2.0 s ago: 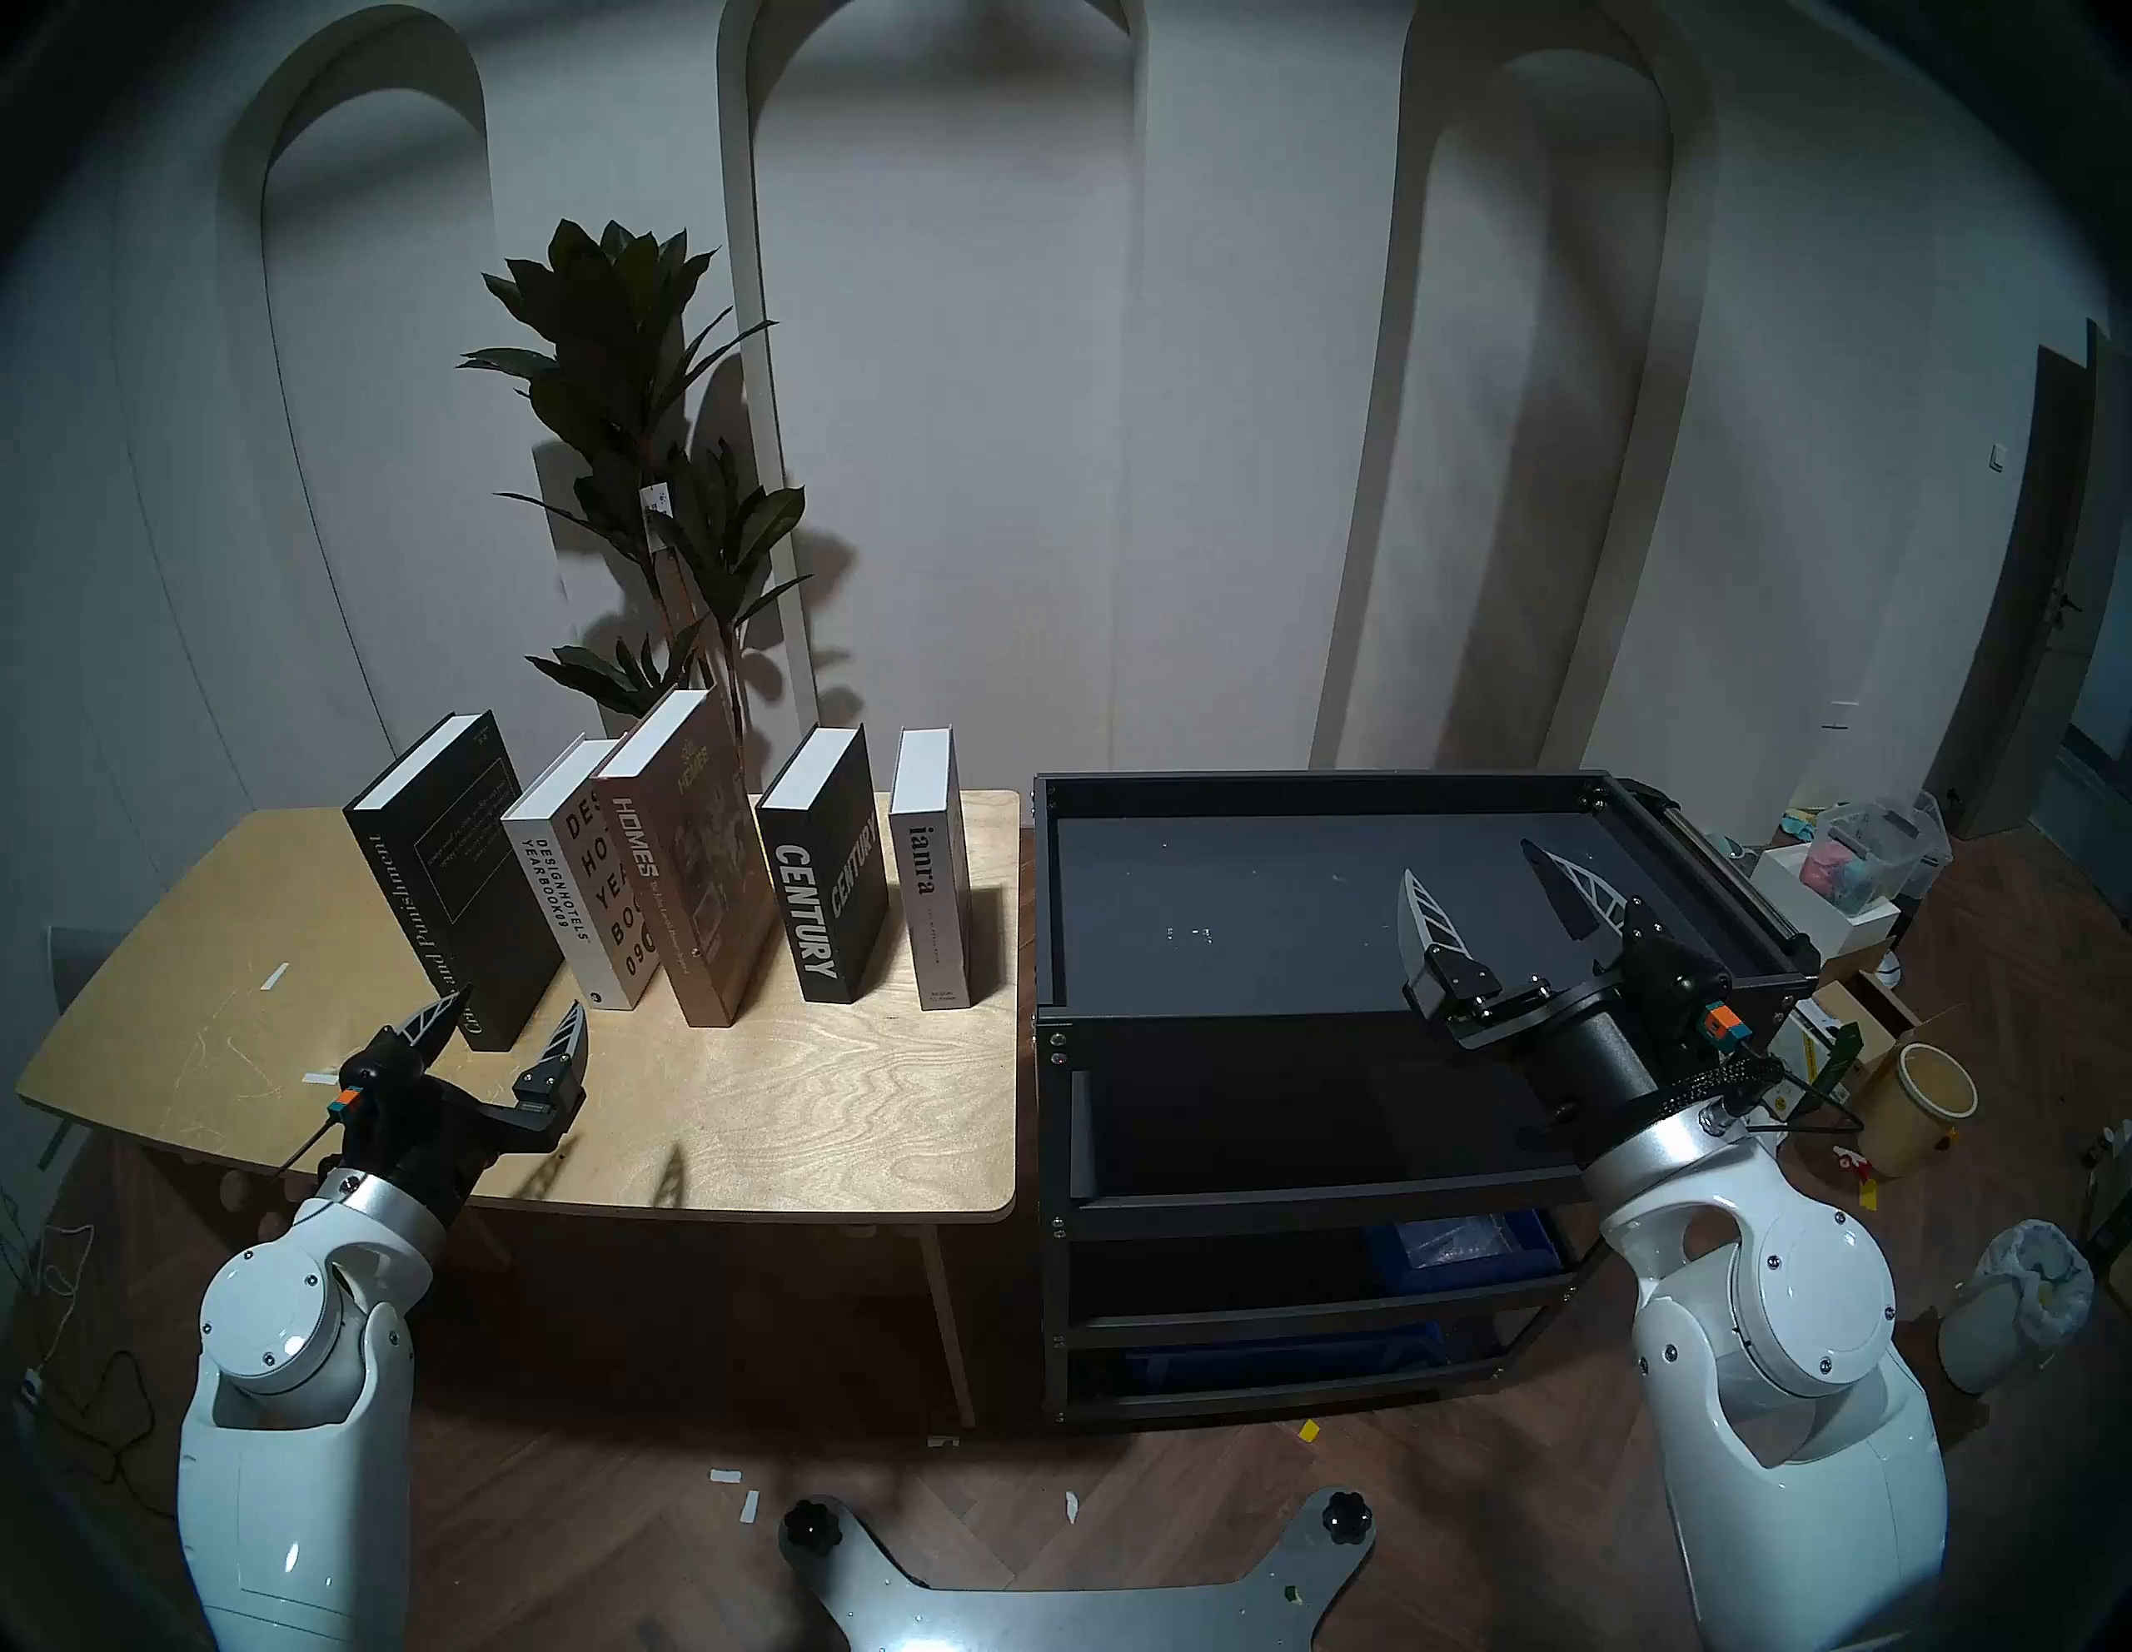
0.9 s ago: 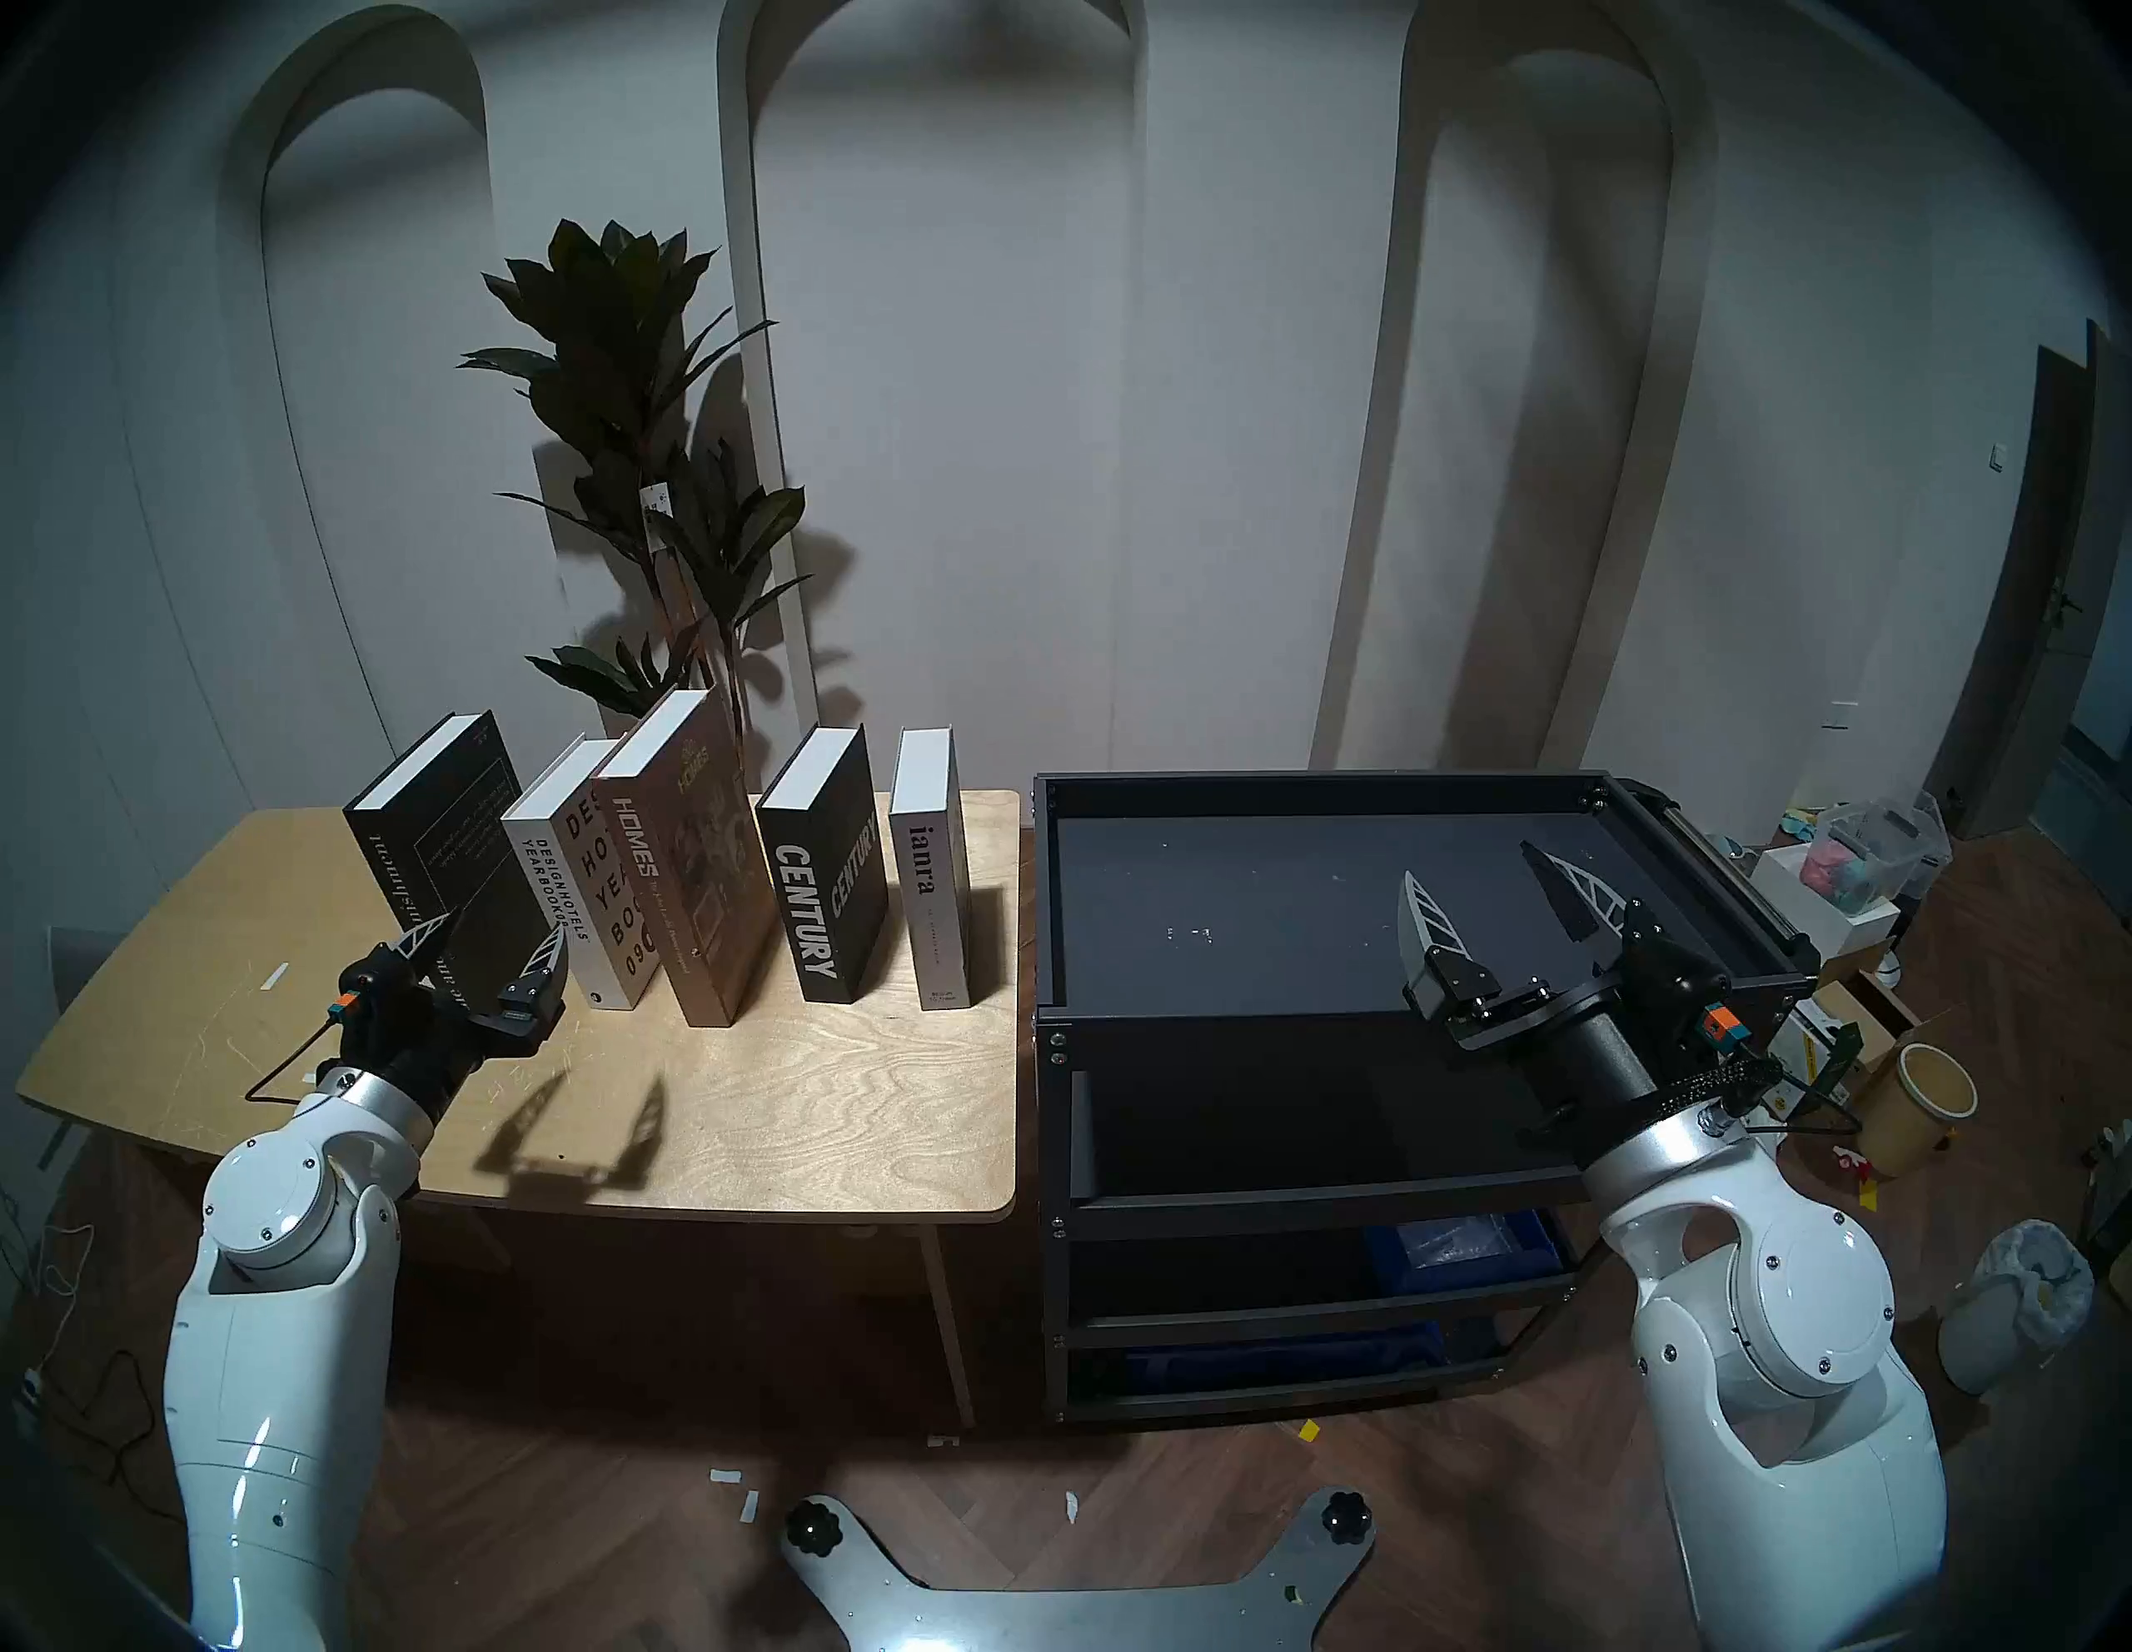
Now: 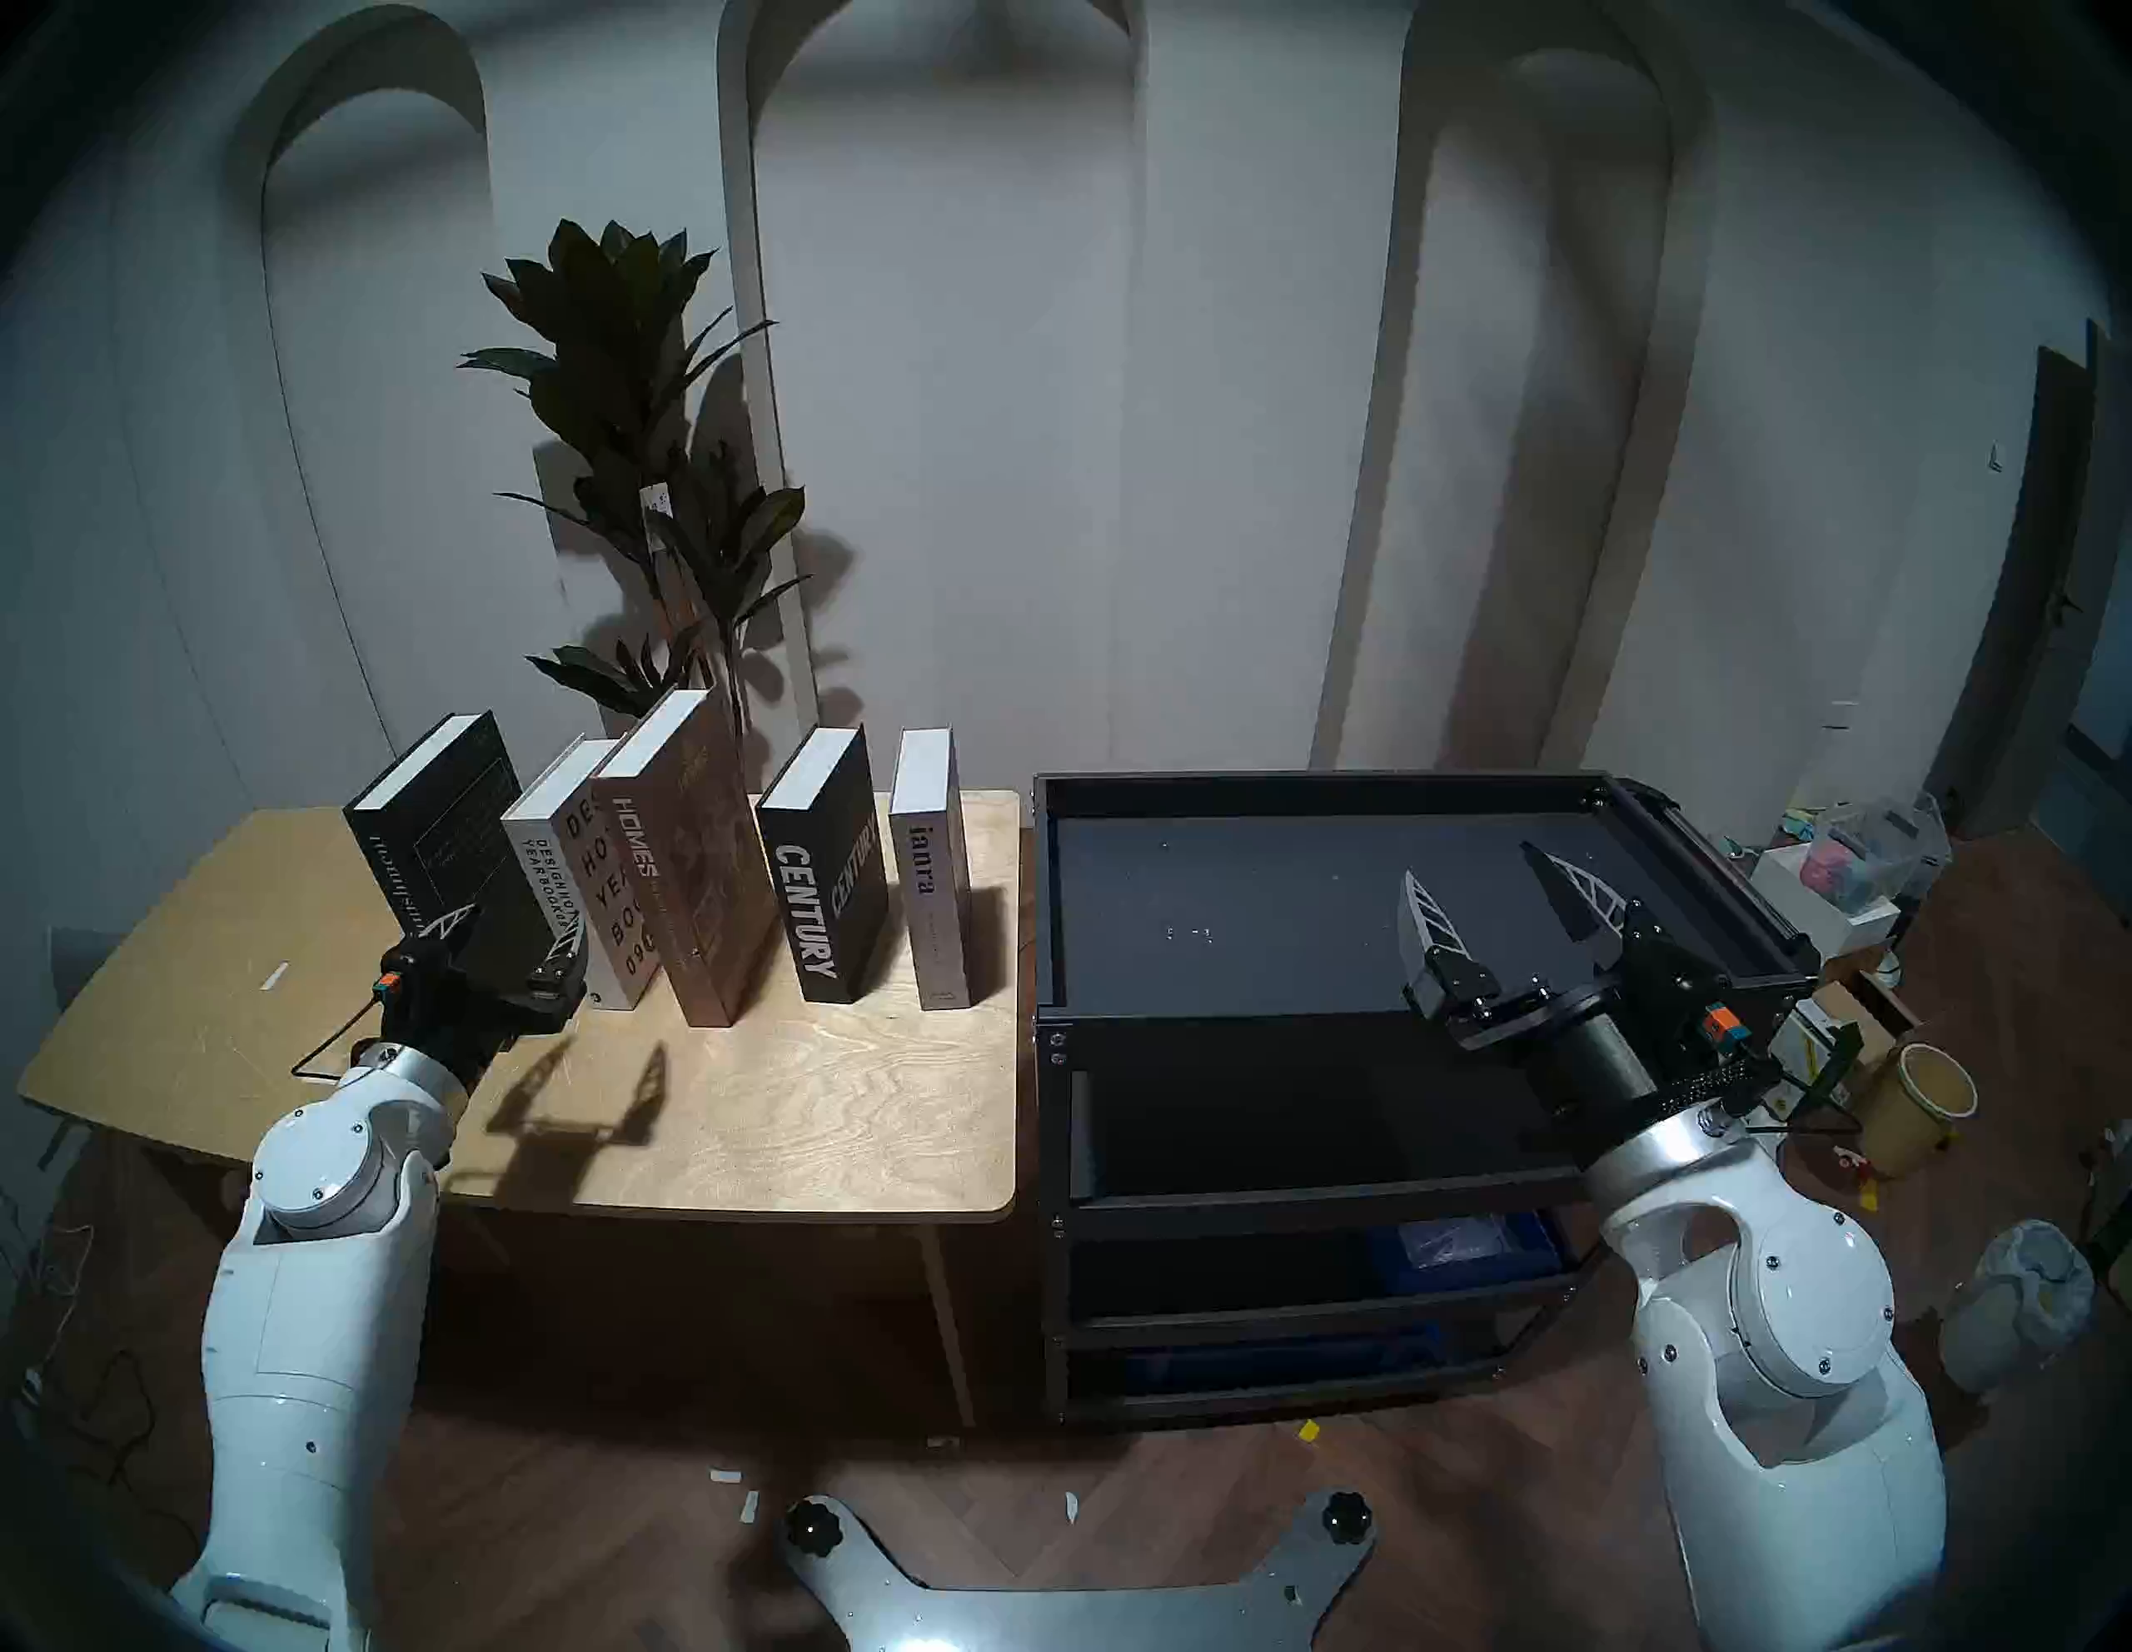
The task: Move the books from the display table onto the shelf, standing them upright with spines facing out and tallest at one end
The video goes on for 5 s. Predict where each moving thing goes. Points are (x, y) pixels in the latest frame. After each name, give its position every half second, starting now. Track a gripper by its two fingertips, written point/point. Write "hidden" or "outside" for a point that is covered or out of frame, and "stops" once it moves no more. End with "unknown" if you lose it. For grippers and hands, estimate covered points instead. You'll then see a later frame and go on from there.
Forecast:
white Design Hotels Yearbook: (596, 873) (596, 873) (596, 873) (595, 873) (591, 873) (594, 873) (599, 870) (578, 835) (541, 733) (509, 600) (540, 440)
robot's left gripper: (476, 910)/(568, 921) (478, 905)/(566, 914) (483, 889)/(568, 898) (492, 872)/(574, 880) (483, 844)/(565, 850) (506, 822)/(588, 828) (530, 823)/(611, 830) (522, 796)/(561, 800) (483, 695)/(524, 704) (430, 565)/(474, 580) (428, 383)/(474, 395)

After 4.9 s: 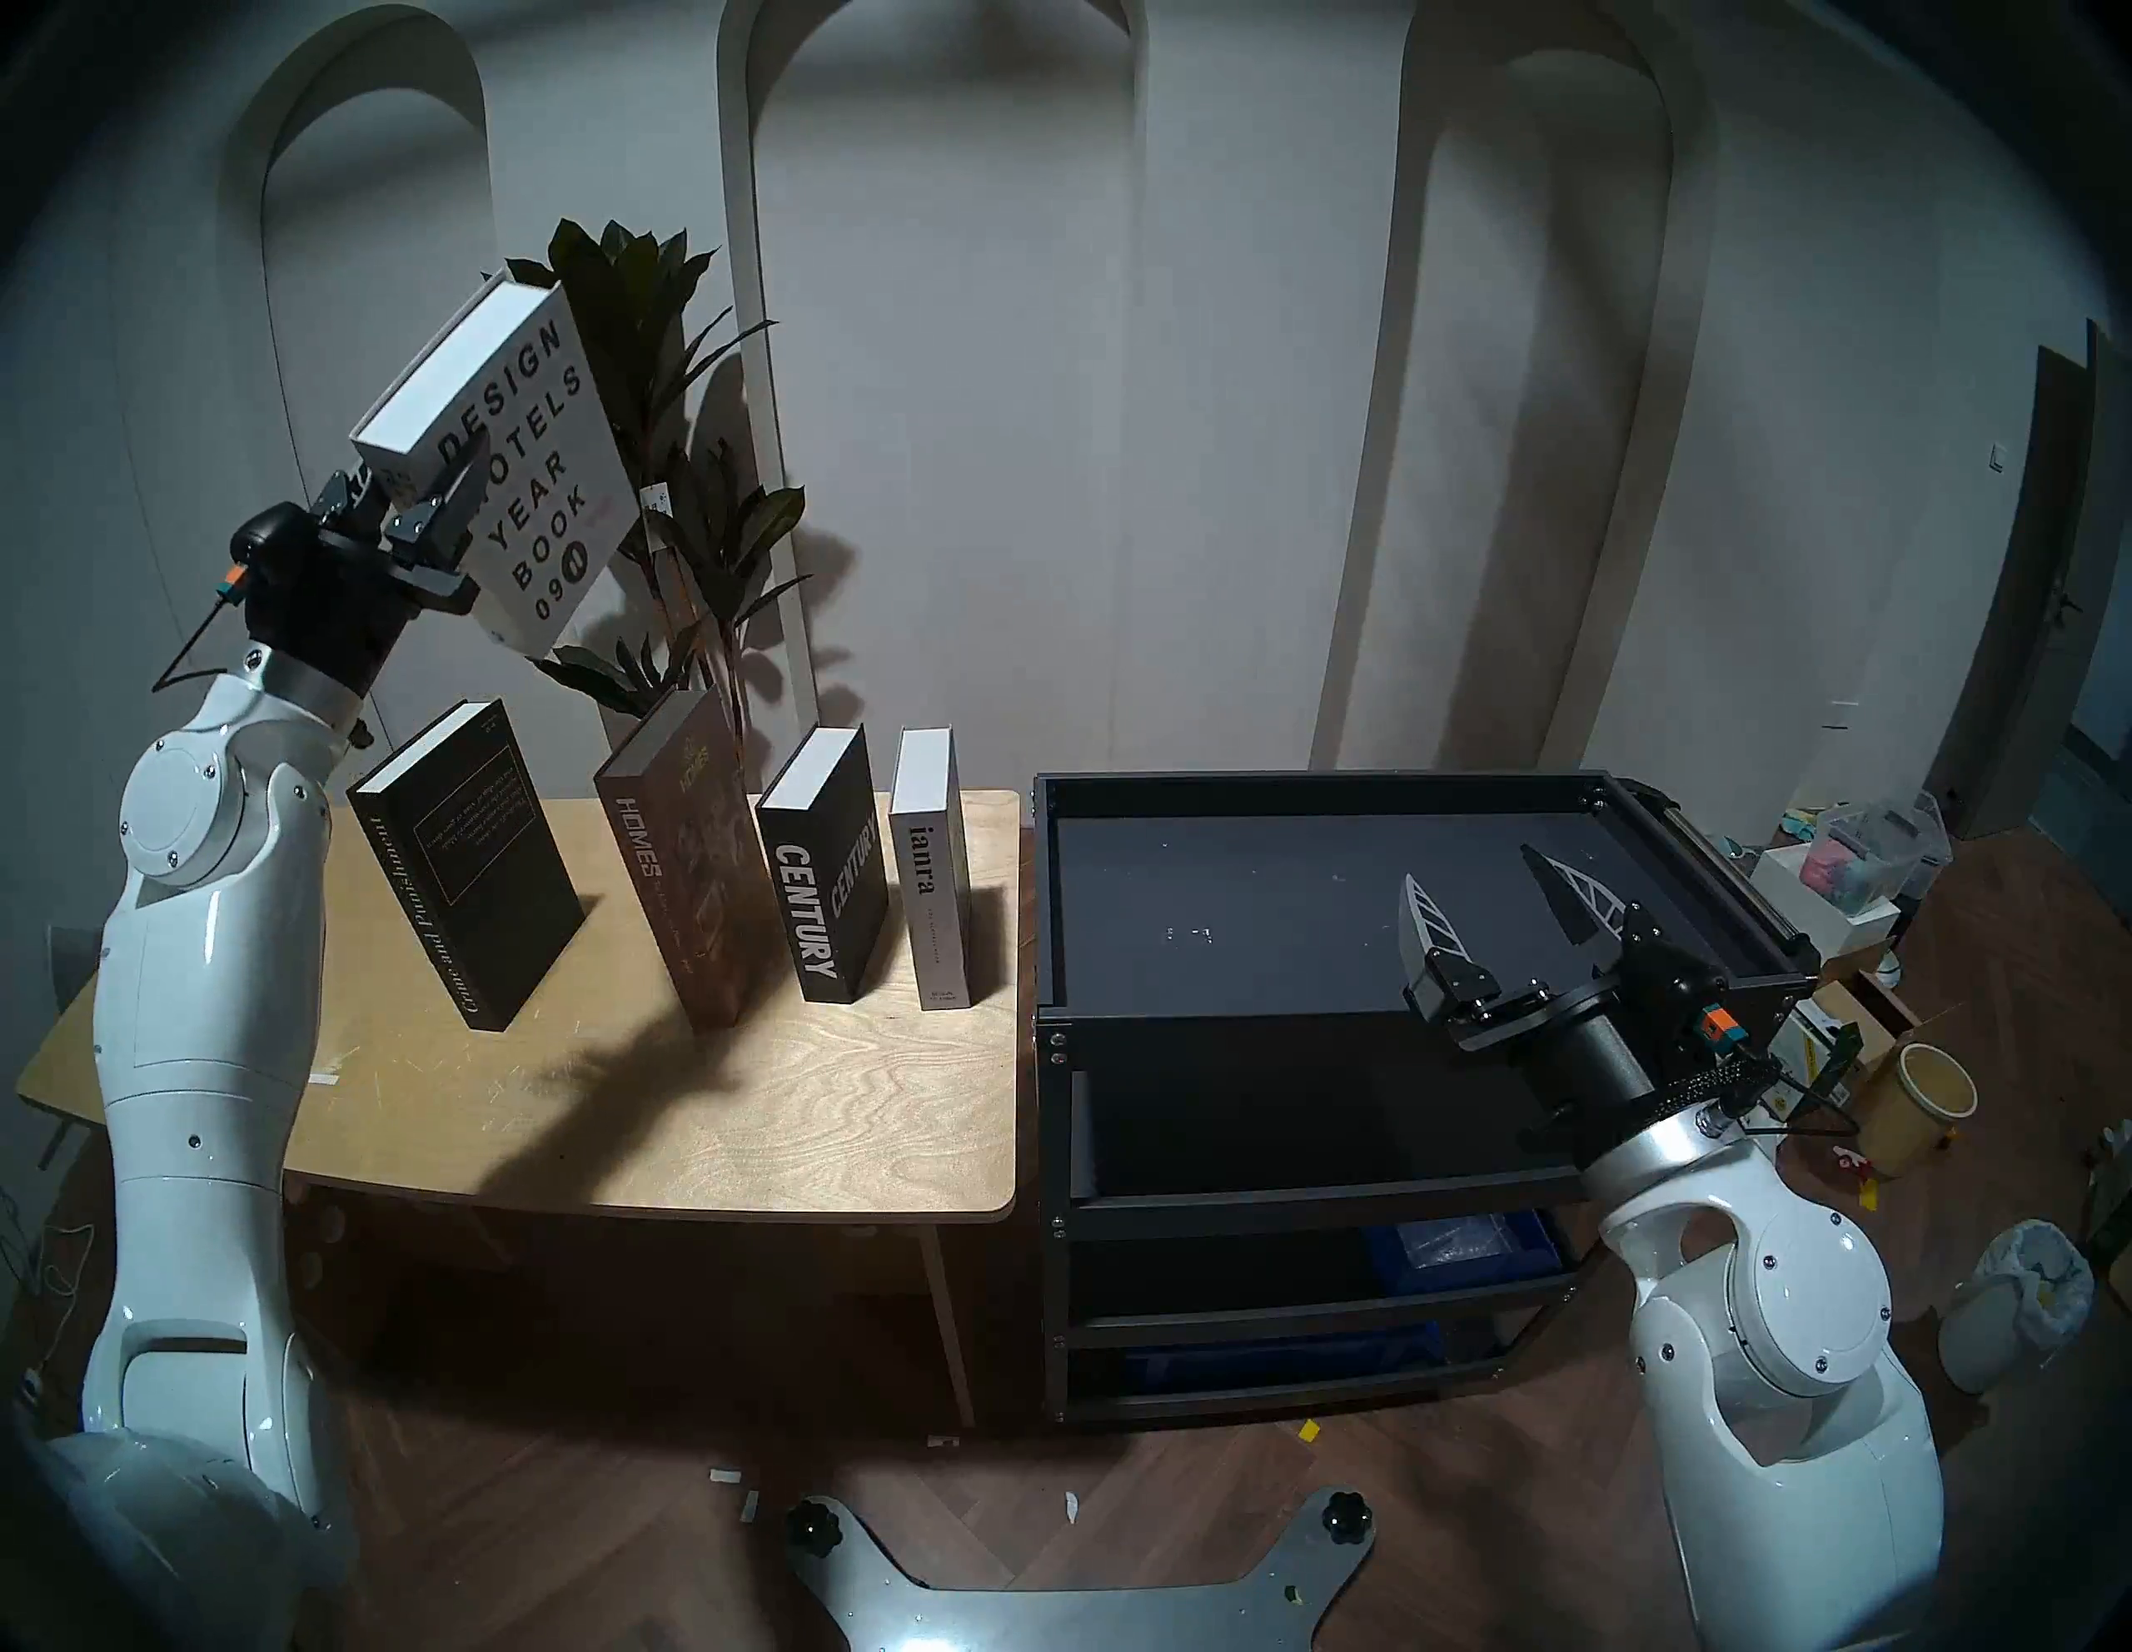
white Design Hotels Yearbook: (506, 456) (673, 373) (808, 483) (878, 623) (866, 716) (880, 741) (915, 752) (938, 757) (953, 759) (971, 718) (989, 676)
robot's left gripper: (410, 420)/(456, 432) (580, 313)/(628, 327) (793, 393)/(840, 410) (821, 537)/(870, 552) (807, 602)/(859, 613) (799, 611)/(856, 614) (826, 629)/(880, 617) (884, 642)/(937, 623) (906, 640)/(965, 628) (920, 592)/(979, 588) (928, 565)/(991, 559)
robot's right gripper: (1507, 853)/(1396, 877) (1506, 854)/(1396, 878) (1506, 856)/(1396, 880) (1506, 856)/(1396, 879) (1505, 855)/(1395, 878) (1475, 845)/(1365, 869) (1402, 831)/(1290, 851) (1242, 834)/(1129, 857) (1126, 801)/(1011, 836) (1104, 791)/(979, 826) (1065, 817)/(945, 857)

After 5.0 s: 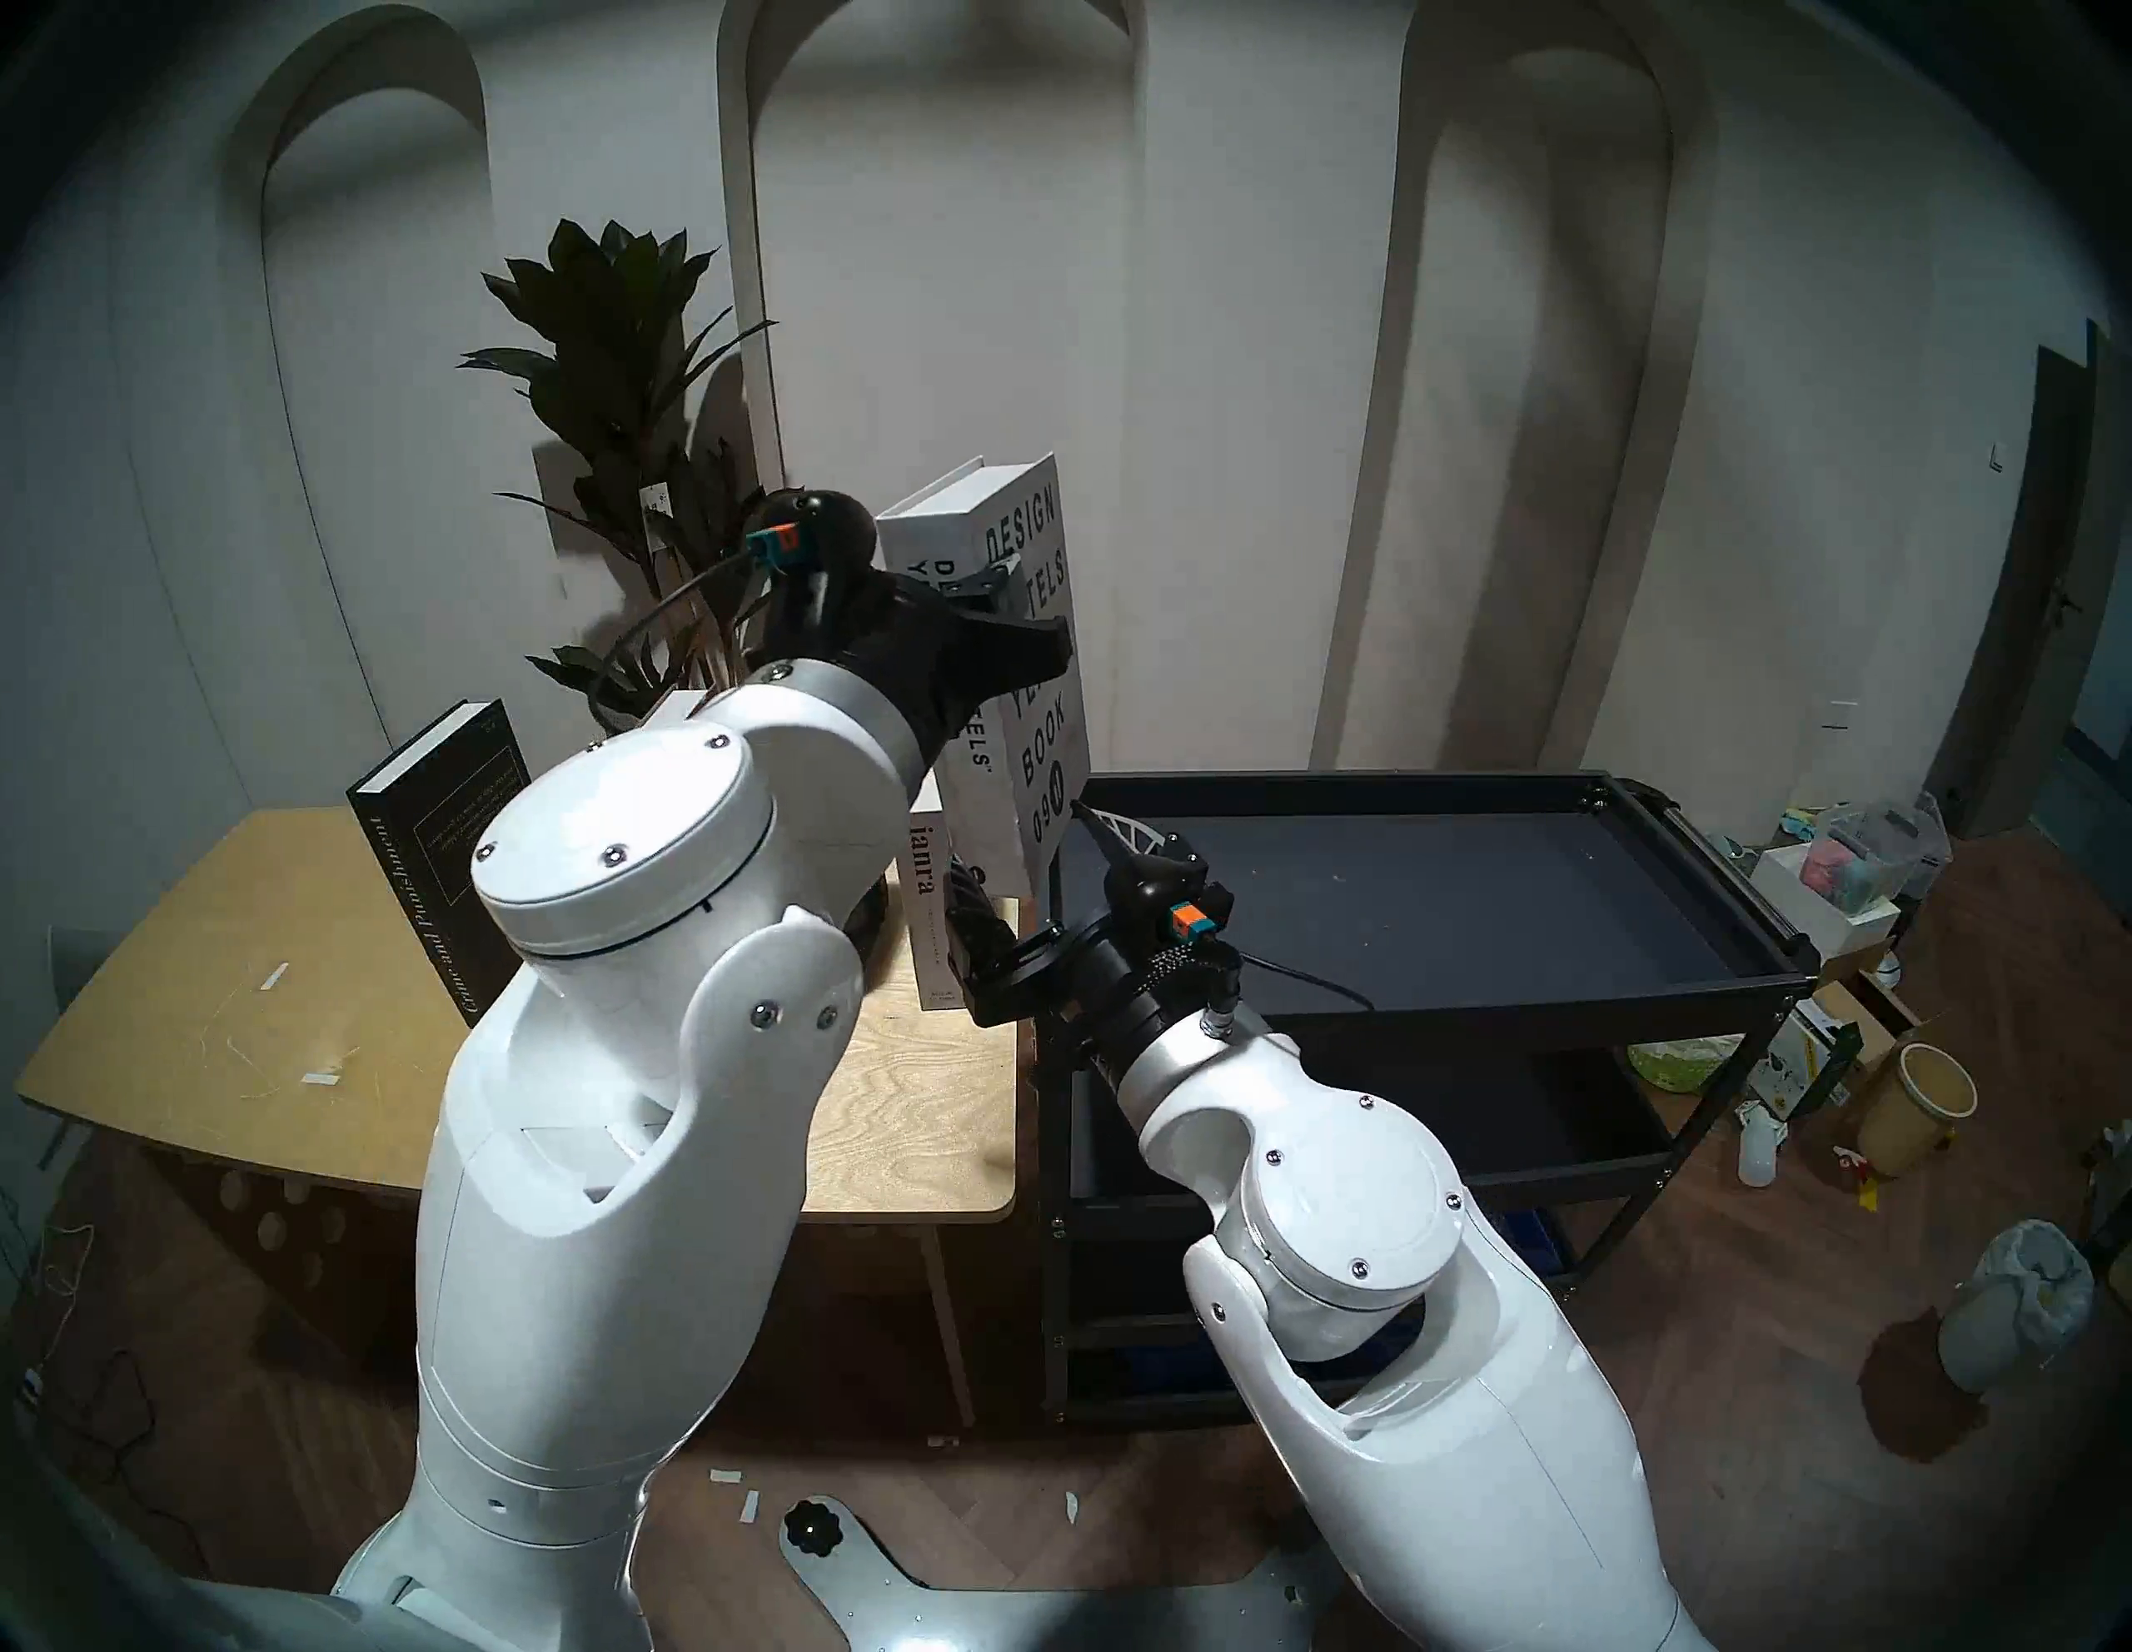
white Design Hotels Yearbook: (989, 676) (1003, 723) (999, 713) (986, 686) (1015, 661) (1026, 623) (1029, 643) (1256, 570) (1474, 558) (1692, 546) (1722, 603)
robot's left gripper: (928, 565)/(991, 559) (954, 628)/(1015, 620) (952, 629)/(1013, 618) (940, 627)/(999, 612) (965, 631)/(1023, 615) (967, 593)/(1098, 544) (915, 439)/(1037, 358) (728, 387)/(864, 336) (498, 627)/(623, 605) (358, 747)/(484, 738) (297, 760)/(423, 761)
robot's right gripper: (1065, 817)/(945, 857) (1050, 786)/(932, 830) (1049, 774)/(931, 819) (1042, 751)/(923, 793) (1006, 756)/(944, 778) (997, 729)/(941, 749) (1032, 762)/(983, 785) (1241, 654)/(1194, 672) (1484, 564)/(1435, 573) (1672, 601)/(1628, 600) (1704, 646)/(1669, 640)

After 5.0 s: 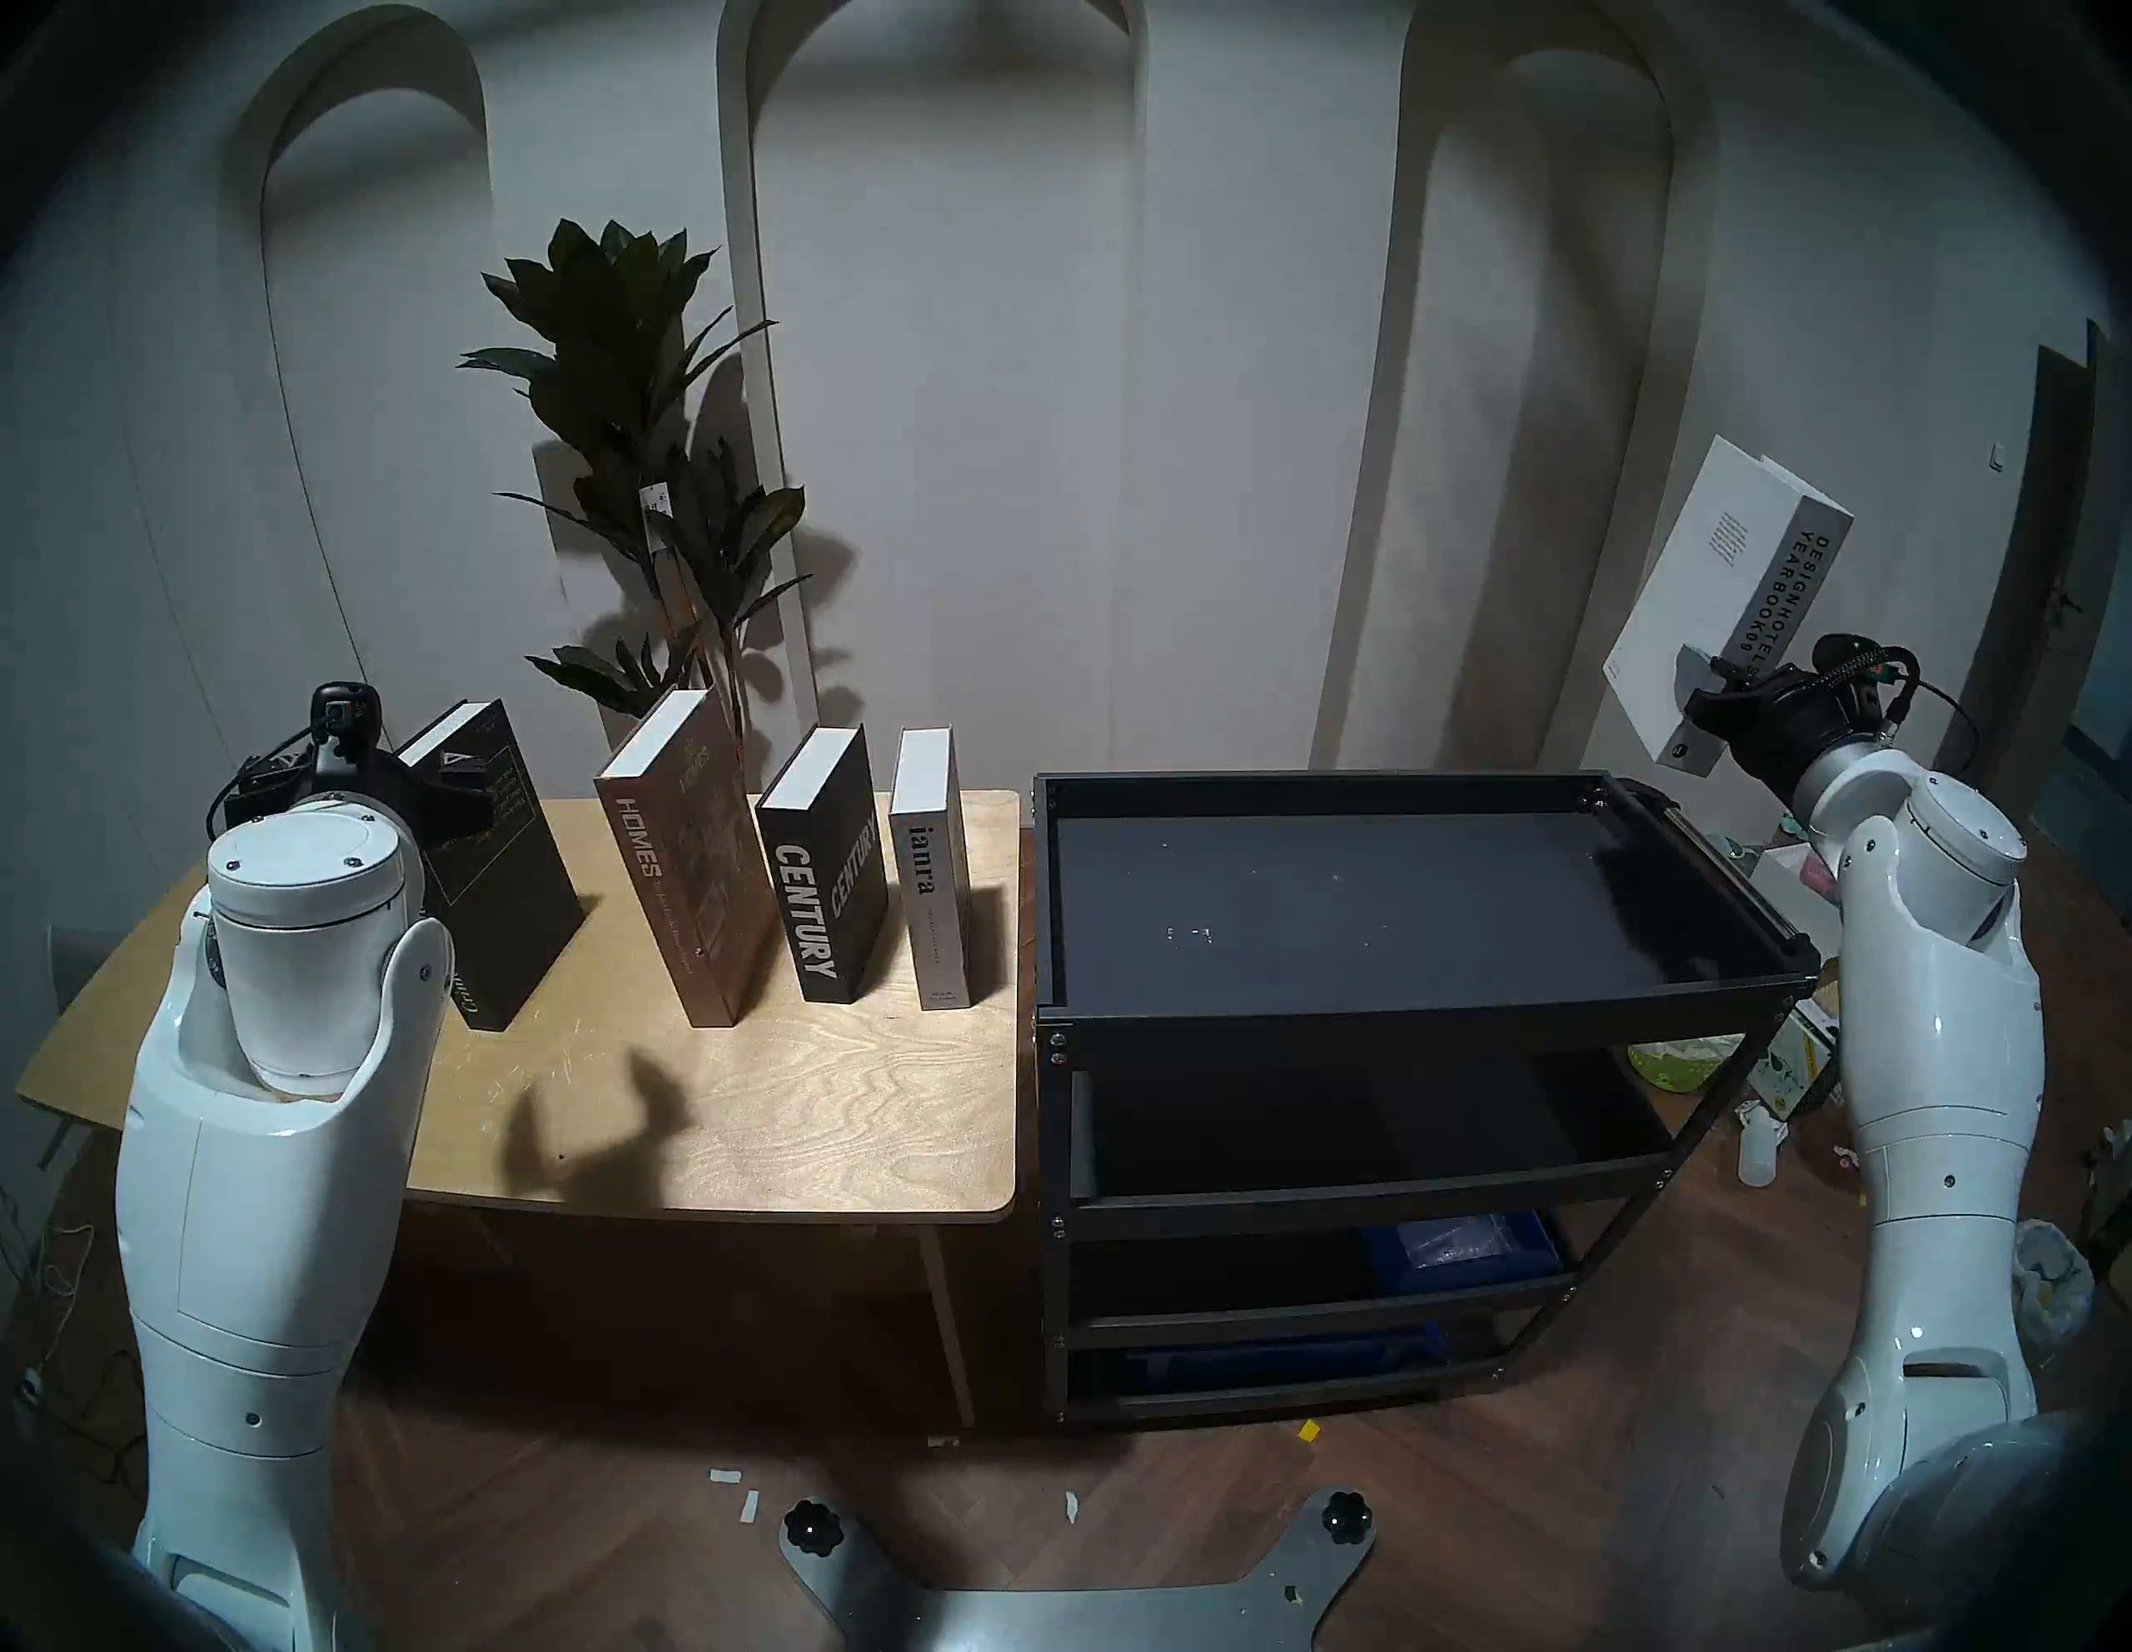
white Design Hotels Yearbook: (1722, 603) (1719, 643) (1714, 707) (1704, 775) (1706, 811) (1718, 824) (1729, 836) (1738, 845) (1745, 853) (1742, 853) (1724, 851)
robot's left gripper: (297, 760)/(423, 761) (287, 766)/(414, 778) (299, 774)/(425, 796) (289, 770)/(415, 797) (287, 766)/(413, 797) (302, 756)/(428, 789) (296, 754)/(421, 786) (306, 730)/(433, 763) (308, 714)/(435, 747) (316, 705)/(445, 738) (317, 696)/(447, 729)
robot's right gripper: (1704, 646)/(1669, 640) (1710, 683)/(1682, 676) (1716, 742)/(1690, 737) (1708, 805)/(1682, 804) (1712, 840)/(1685, 842) (1727, 853)/(1702, 859) (1733, 884)/(1712, 892) (1740, 904)/(1719, 914) (1754, 919)/(1710, 942) (1755, 887)/(1711, 913) (1733, 826)/(1692, 857)

